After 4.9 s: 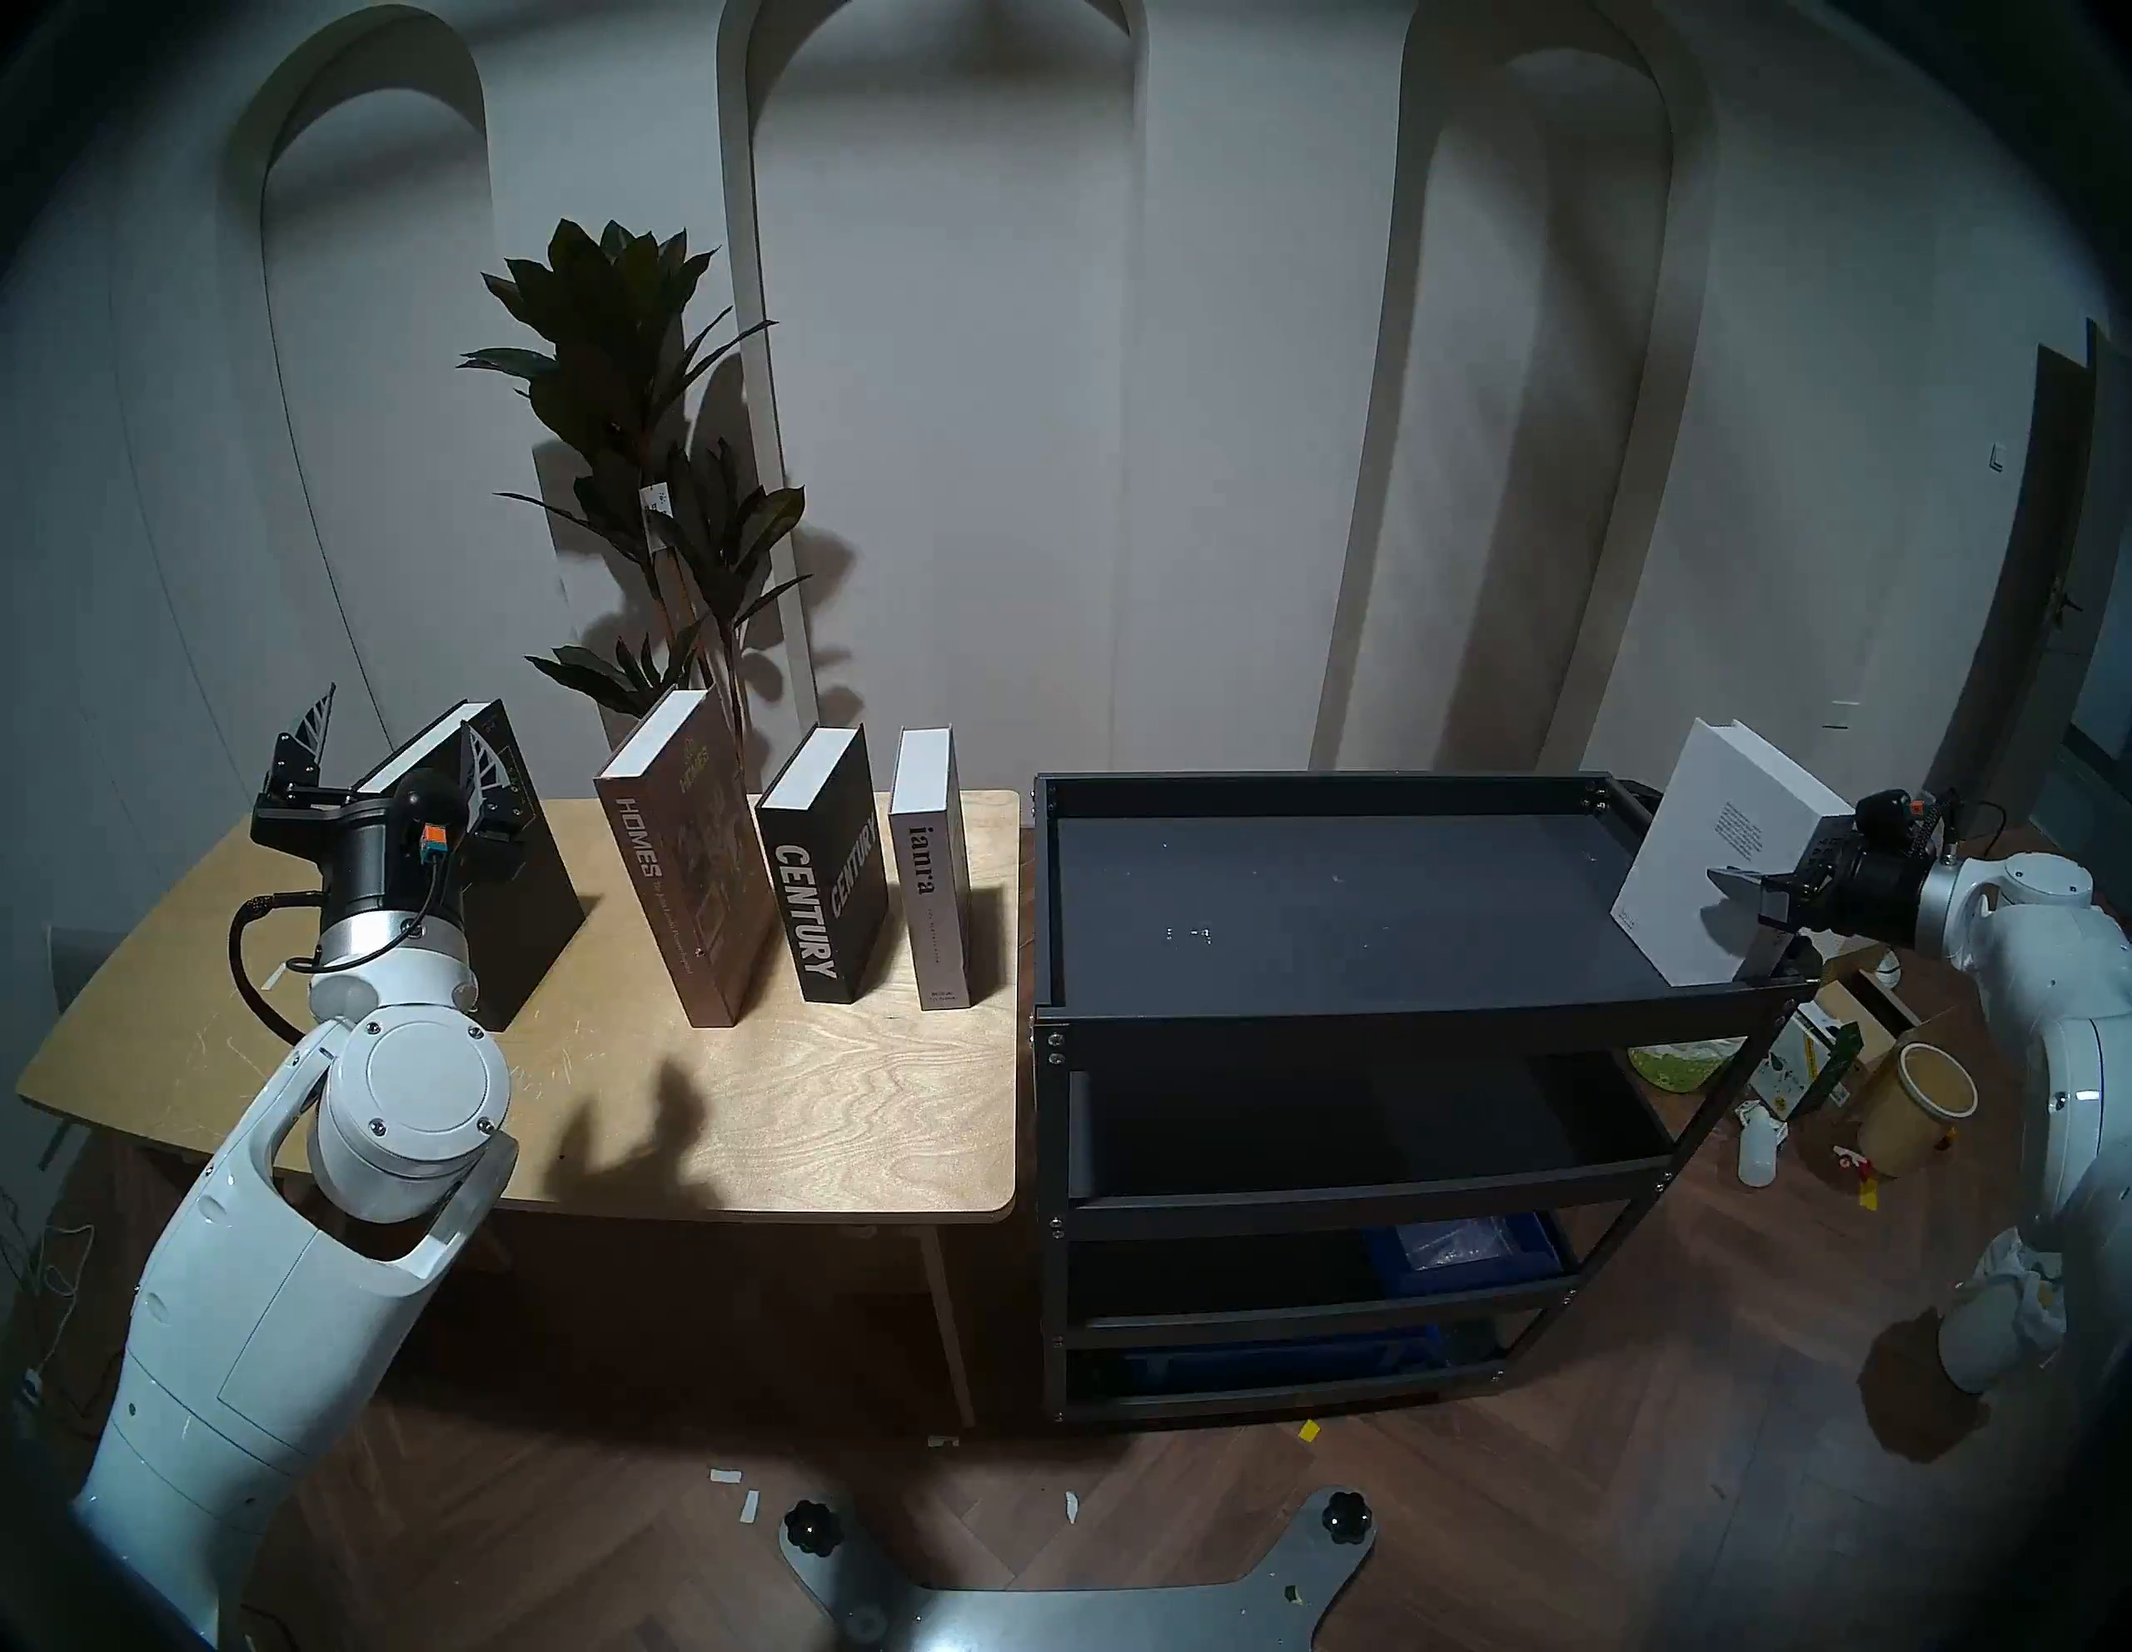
robot's left gripper: (317, 699)/(447, 731) (320, 689)/(451, 722) (334, 681)/(464, 717) (341, 673)/(470, 711) (338, 668)/(468, 705) (294, 692)/(421, 726) (240, 748)/(359, 778) (204, 752)/(323, 777) (194, 757)/(315, 781) (191, 759)/(313, 785) (198, 768)/(321, 798)
robot's right gripper: (1743, 840)/(1701, 870) (1706, 791)/(1668, 824) (1717, 766)/(1679, 799) (1769, 687)/(1733, 714) (1819, 487)/(1787, 518) (1713, 431)/(1686, 466) (1586, 380)/(1560, 418) (1626, 297)/(1584, 321) (1678, 288)/(1622, 297) (1600, 372)/(1530, 383) (1499, 391)/(1425, 400)

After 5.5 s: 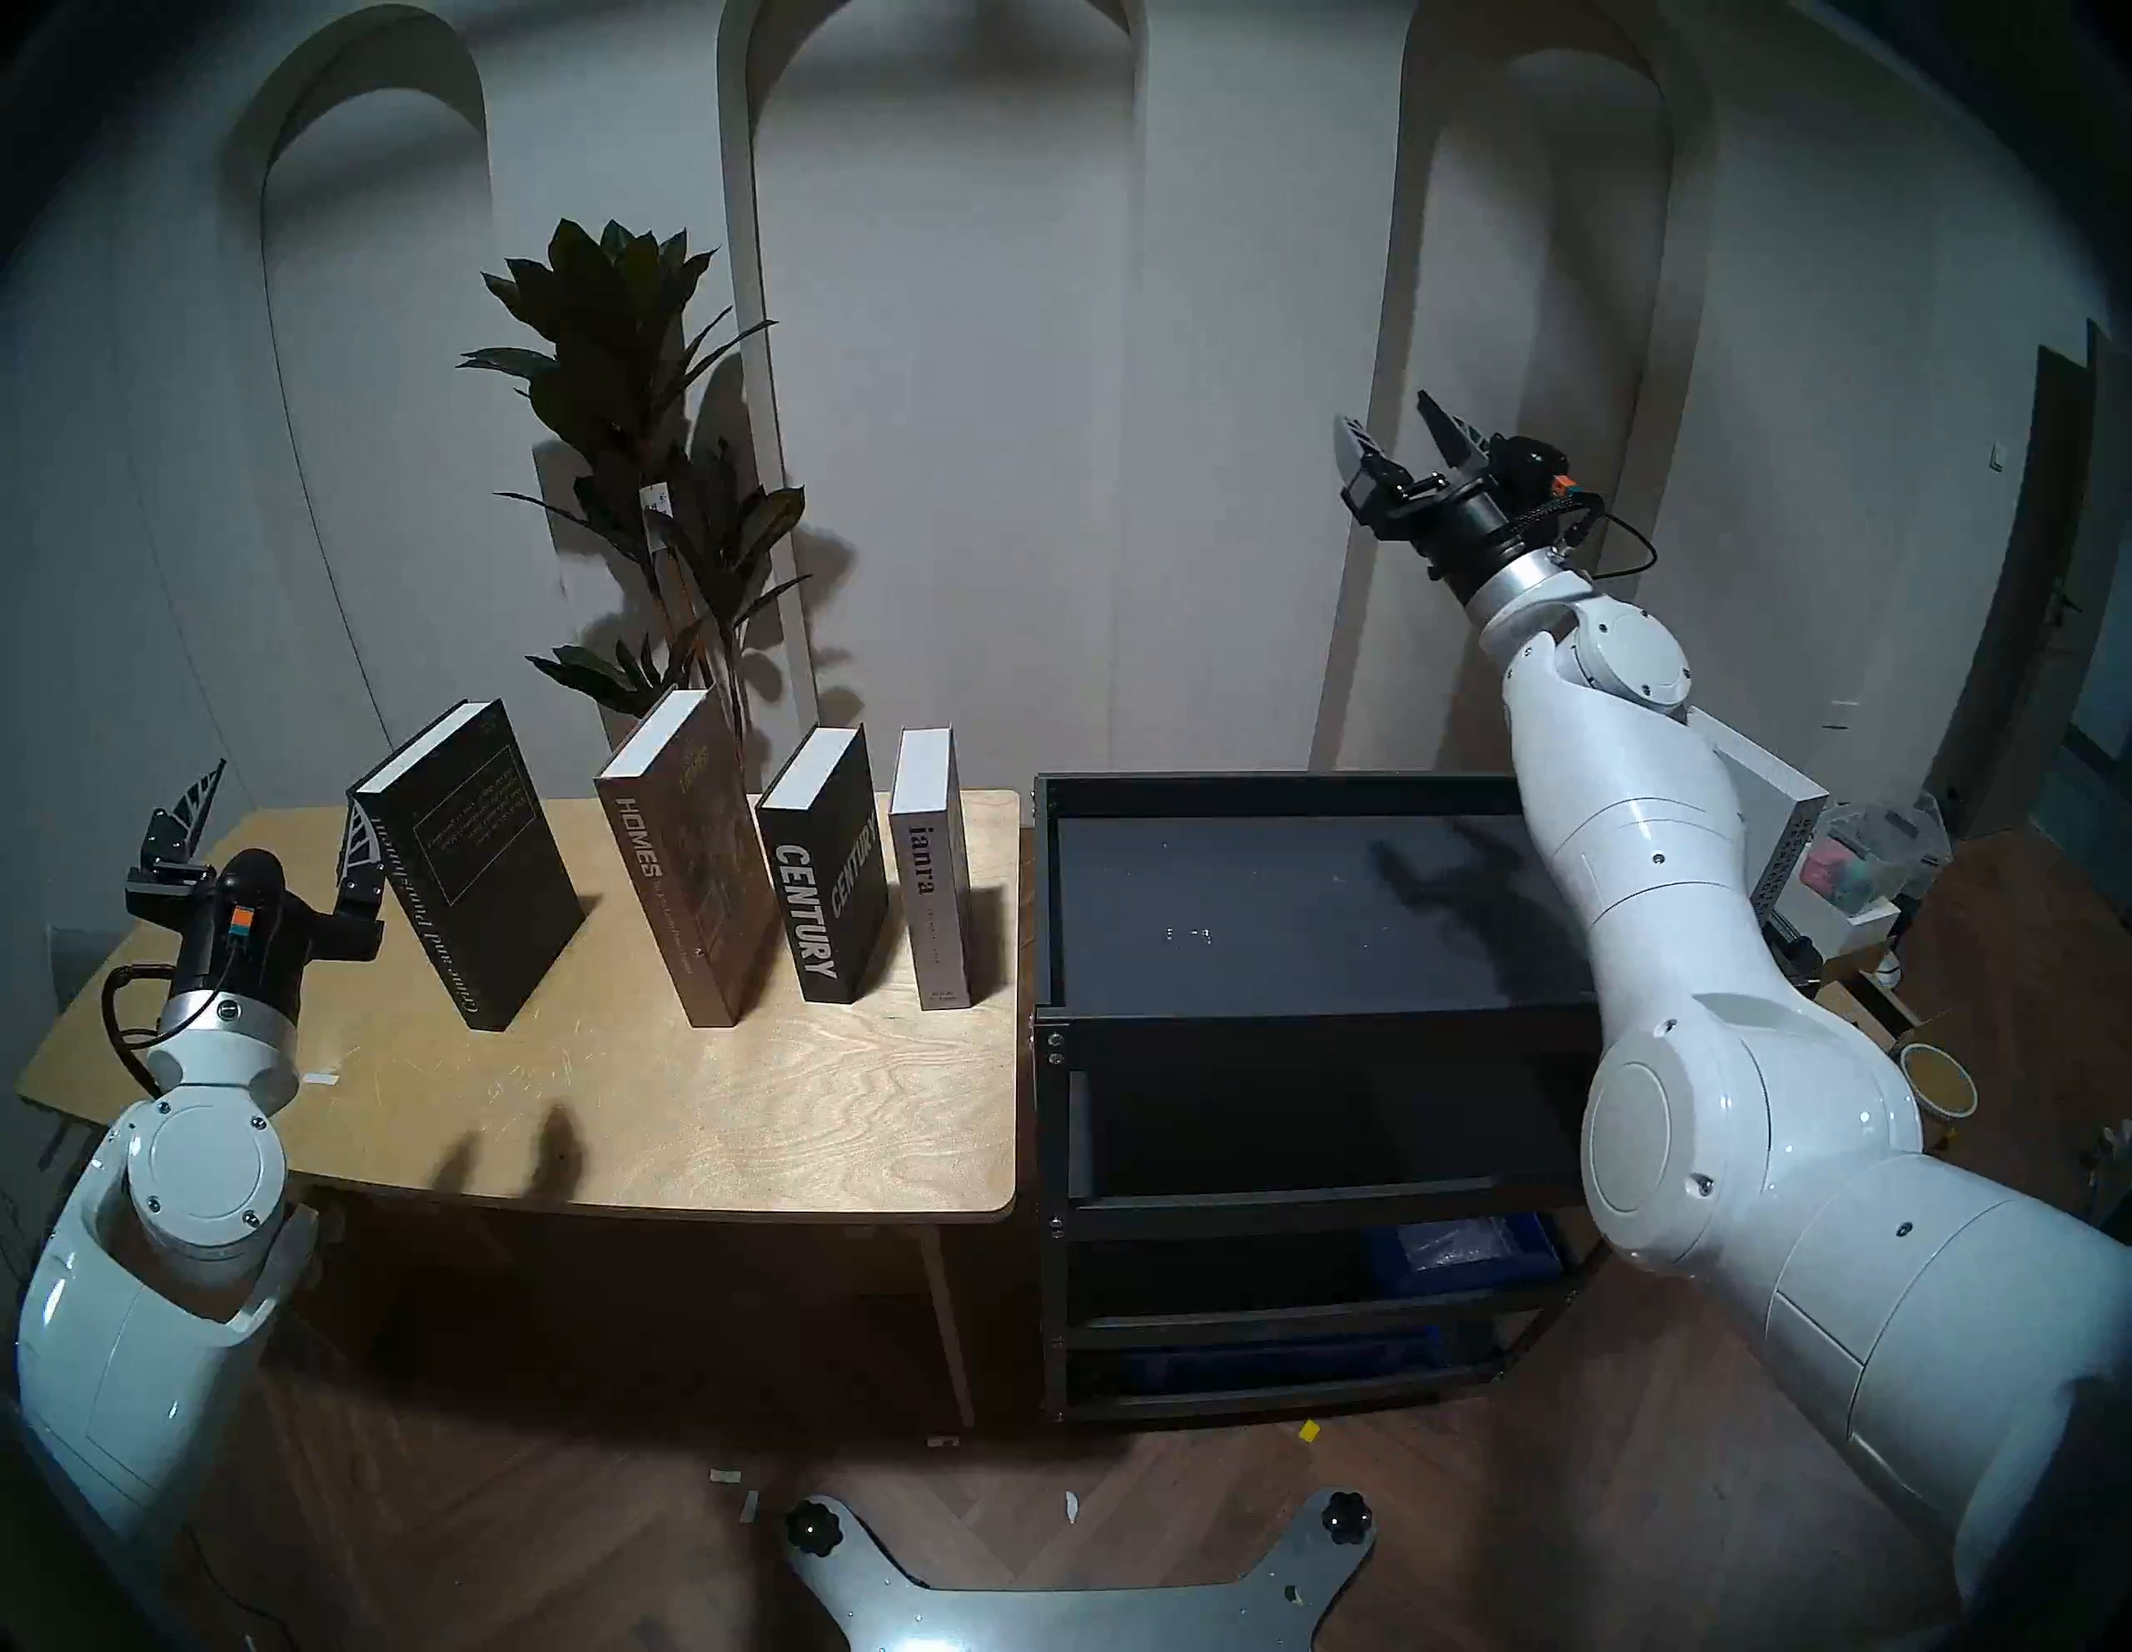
robot's right gripper: (1407, 401)/(1331, 412) (1341, 440)/(1262, 455) (1337, 472)/(1255, 490) (1260, 486)/(1174, 514) (1221, 499)/(1128, 536) (1182, 529)/(1080, 575) (1106, 549)/(992, 600) (1028, 680)/(921, 722) (1015, 681)/(903, 714) (1097, 738)/(981, 755) (1088, 796)/(974, 803)

